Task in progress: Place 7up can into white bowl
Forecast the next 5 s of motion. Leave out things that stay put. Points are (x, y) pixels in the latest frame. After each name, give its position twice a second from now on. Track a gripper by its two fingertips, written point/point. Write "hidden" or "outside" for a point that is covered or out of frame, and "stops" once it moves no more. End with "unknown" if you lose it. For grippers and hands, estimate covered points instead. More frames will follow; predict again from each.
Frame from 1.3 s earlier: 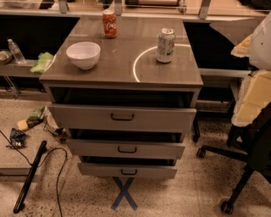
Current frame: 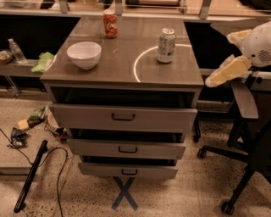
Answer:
silver 7up can: (166, 45) (166, 45) (166, 45) (166, 45) (166, 45) (163, 46) (149, 39) (126, 28) (114, 24) (104, 25) (95, 29)
robot gripper with yellow fingers: (209, 83)/(229, 37) (200, 73)/(225, 33) (192, 69)/(220, 33) (180, 63)/(206, 34) (162, 56)/(186, 34) (158, 50)/(169, 36) (144, 41)/(151, 30) (122, 31)/(129, 18) (111, 28)/(118, 14) (100, 28)/(106, 16) (90, 30)/(96, 19)

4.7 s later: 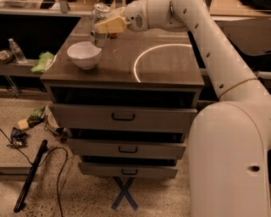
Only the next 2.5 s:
silver 7up can: (100, 26) (91, 29) (81, 31) (81, 36) (81, 41) (82, 45)
robot gripper with yellow fingers: (96, 28)/(102, 17) (87, 30)/(92, 20) (76, 31)/(83, 22) (75, 36)/(82, 27) (75, 40)/(84, 29) (74, 42)/(89, 28)

